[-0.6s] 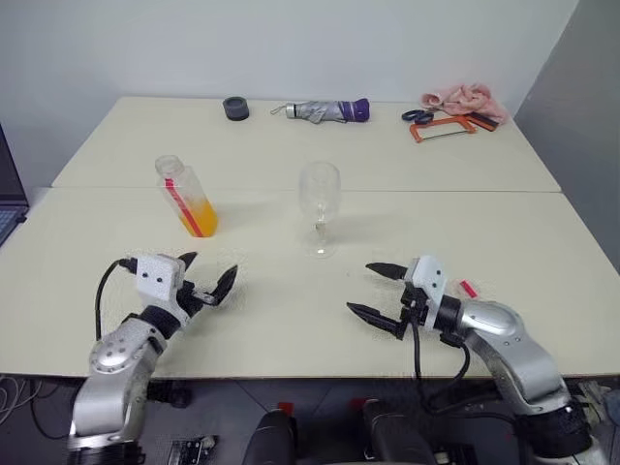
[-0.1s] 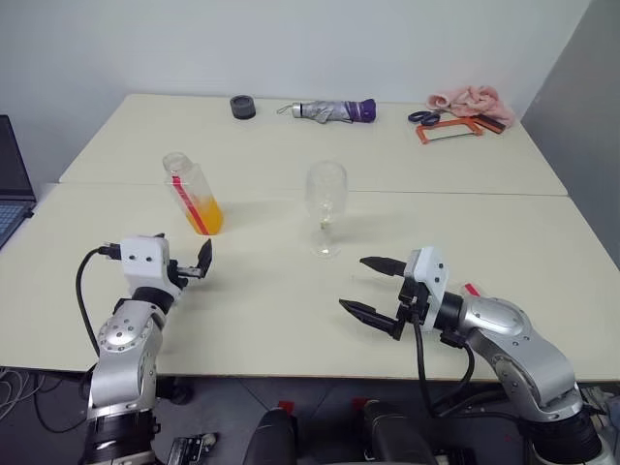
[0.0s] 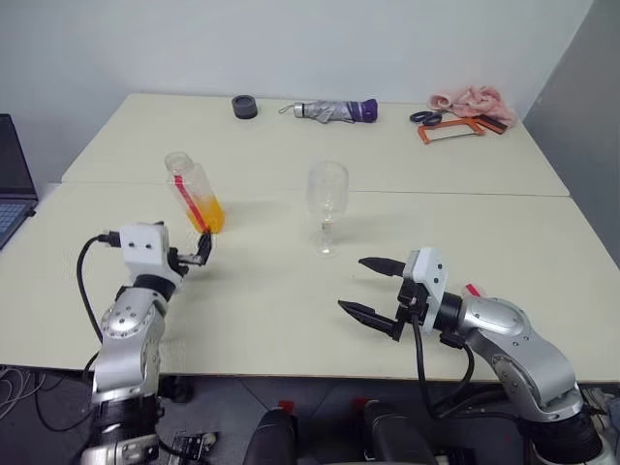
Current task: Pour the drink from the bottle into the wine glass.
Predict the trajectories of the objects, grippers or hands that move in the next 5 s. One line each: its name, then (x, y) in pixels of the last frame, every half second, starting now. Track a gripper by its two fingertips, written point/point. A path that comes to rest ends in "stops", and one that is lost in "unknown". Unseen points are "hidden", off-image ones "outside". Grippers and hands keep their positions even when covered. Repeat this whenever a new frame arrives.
clear juice bottle with red stripe: (194, 195) (194, 195) (194, 195) (194, 194) (213, 182) (249, 160) (267, 148) (285, 136) (288, 122) (285, 114) (282, 105)
left gripper: (162, 222)/(208, 228) (164, 204)/(211, 209) (167, 187)/(214, 190) (170, 187)/(208, 189) (193, 174)/(228, 178) (235, 153)/(265, 157) (259, 149)/(280, 139) (282, 145)/(295, 121) (290, 136)/(299, 106) (288, 129)/(296, 99) (285, 122)/(293, 92)
right gripper: (357, 261)/(337, 301) (358, 250)/(336, 292) (358, 240)/(335, 282) (357, 233)/(333, 274) (363, 223)/(336, 264) (375, 215)/(344, 252) (384, 211)/(351, 248) (393, 207)/(358, 245) (395, 208)/(360, 246) (394, 214)/(358, 252) (392, 220)/(357, 257)

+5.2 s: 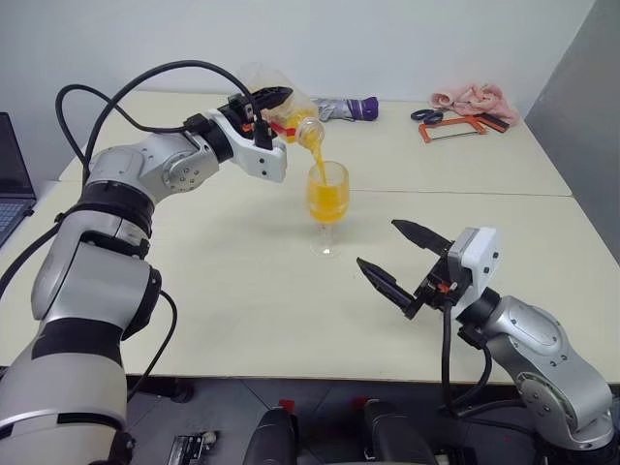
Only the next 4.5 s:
clear juice bottle with red stripe: (281, 104) (283, 101) (284, 98) (279, 102) (261, 115) (226, 146) (200, 186) (187, 204) stops
left gripper: (285, 120)/(293, 90) (286, 116)/(295, 86) (288, 113)/(297, 83) (280, 113)/(294, 91) (252, 114)/(278, 114) (207, 139)/(243, 147) (179, 175)/(215, 182) (166, 194)/(208, 201) (166, 210)/(212, 217) (170, 239)/(212, 243)
right gripper: (391, 221)/(356, 258) (391, 222)/(356, 258) (391, 223)/(356, 258) (387, 222)/(352, 258) (380, 219)/(346, 258) (366, 217)/(336, 258) (339, 222)/(314, 265) (326, 225)/(303, 270) (339, 237)/(315, 278) (376, 256)/(348, 286)

